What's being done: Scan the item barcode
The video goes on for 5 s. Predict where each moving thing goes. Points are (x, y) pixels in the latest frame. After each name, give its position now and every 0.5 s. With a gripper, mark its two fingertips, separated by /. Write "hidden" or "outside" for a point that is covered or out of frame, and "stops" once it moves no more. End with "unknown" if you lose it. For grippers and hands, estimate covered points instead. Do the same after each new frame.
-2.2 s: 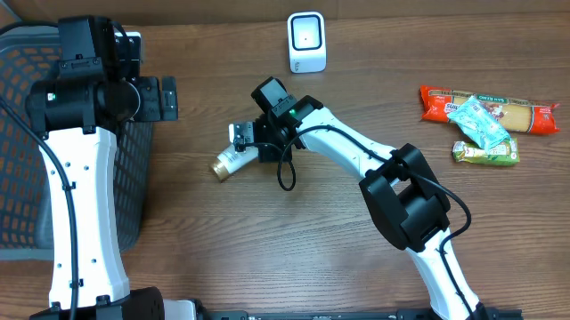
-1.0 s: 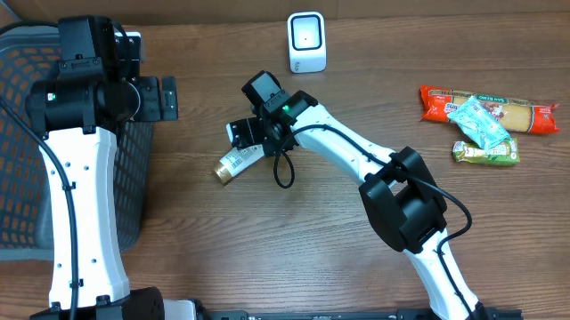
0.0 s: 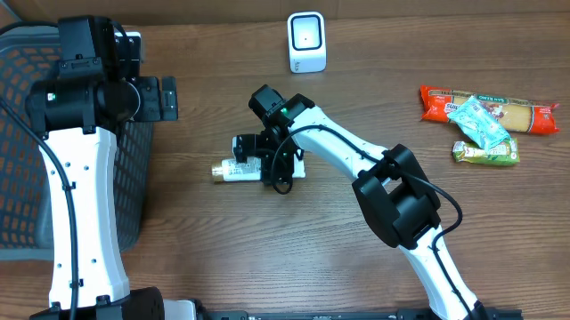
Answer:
white tube with gold cap: (258, 169) (256, 178) (255, 182) (254, 183) (254, 171) (306, 129) (321, 128) (326, 113) (332, 97) (346, 47) hidden
robot's right gripper: (267, 187)/(267, 159) (235, 192)/(253, 169) (251, 197)/(268, 178) (256, 187)/(265, 181) (258, 172)/(258, 172) (306, 133)/(308, 133) (311, 138)/(329, 141) (311, 147)/(318, 147) (316, 148)/(319, 148) (344, 61)/(348, 60) (349, 17)/(353, 16)

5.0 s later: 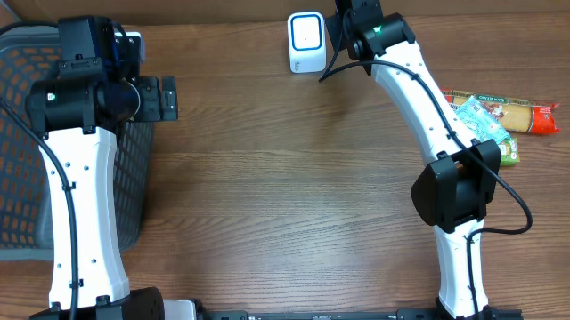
white tube with gold cap: hidden (328, 21) (327, 34) (328, 36) (316, 47) (361, 62) (462, 105) (512, 152) (509, 173) (509, 191) (509, 196)
robot's right gripper: (349, 17)/(353, 16) (335, 24)/(338, 22) (342, 47)/(344, 45) (344, 46)/(346, 44) (339, 65)/(341, 63) (361, 75)/(365, 74) (457, 122)/(460, 124) (506, 165)/(508, 168) (488, 166)/(495, 178) (494, 115)/(523, 154) (486, 129)/(537, 160)

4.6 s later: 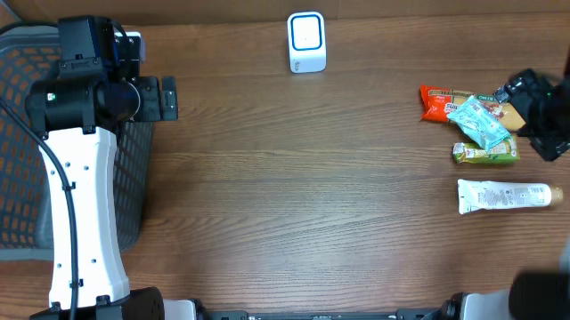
robot's left gripper: (118, 101)/(172, 99) (118, 101)/(172, 99) (118, 101)/(172, 99) (118, 101)/(172, 99) (118, 101)/(172, 99) (118, 101)/(172, 98) (118, 100)/(172, 98) (118, 101)/(172, 98) (119, 111)/(173, 108) (129, 196)/(183, 194) (146, 180)/(198, 180)
robot's right gripper: (498, 100)/(532, 140) (491, 140)/(542, 170) (496, 148)/(549, 178) (490, 123)/(548, 138) (433, 166)/(482, 164) (420, 181)/(466, 177) stops

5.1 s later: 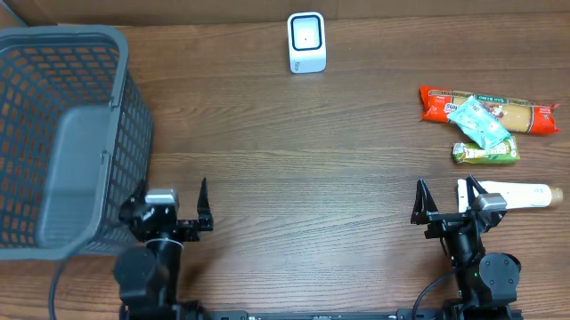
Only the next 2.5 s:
robot's left gripper: (149, 180)/(201, 182) (156, 183)/(206, 185) (164, 187)/(212, 190) stops

